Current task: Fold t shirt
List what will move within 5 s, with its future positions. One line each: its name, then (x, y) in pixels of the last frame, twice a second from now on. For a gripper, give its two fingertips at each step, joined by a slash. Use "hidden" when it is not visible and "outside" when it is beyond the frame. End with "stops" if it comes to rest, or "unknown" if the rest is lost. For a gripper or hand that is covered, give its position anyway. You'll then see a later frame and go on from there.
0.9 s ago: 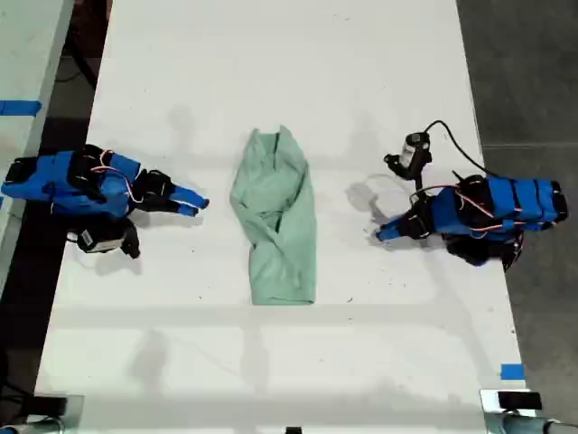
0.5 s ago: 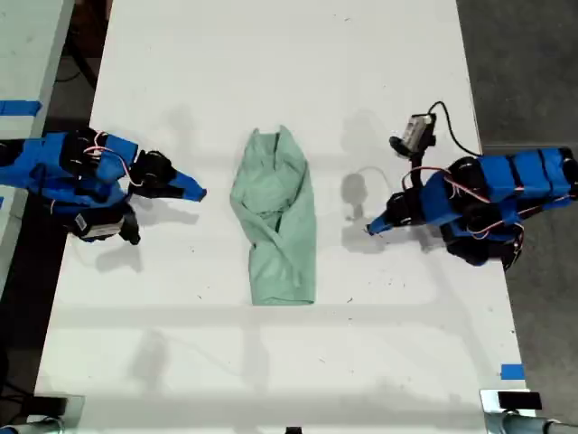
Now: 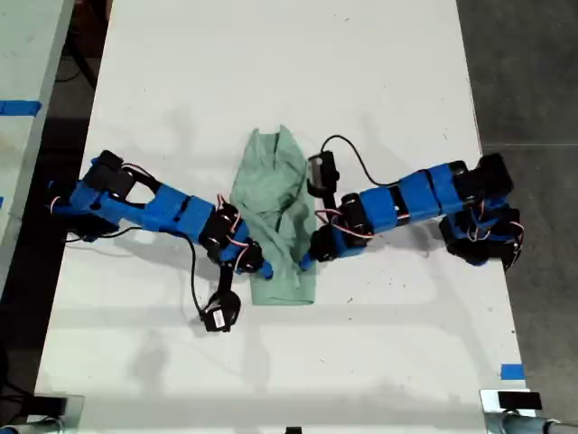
green t-shirt: (276, 217) (273, 224) (270, 232) (273, 210) (275, 201) stops
robot's left gripper: (253, 272)/(270, 276) (261, 299)/(261, 299) (254, 312)/(255, 313) (264, 177)/(266, 176) (218, 103)/(229, 98) (193, 196)/(193, 195) (202, 204)/(205, 206) stops
robot's right gripper: (319, 256)/(338, 251) (306, 272)/(325, 267) (287, 294)/(288, 293) (289, 170)/(294, 170) (359, 129)/(385, 134) (390, 233)/(398, 233) (388, 250)/(392, 242) stops

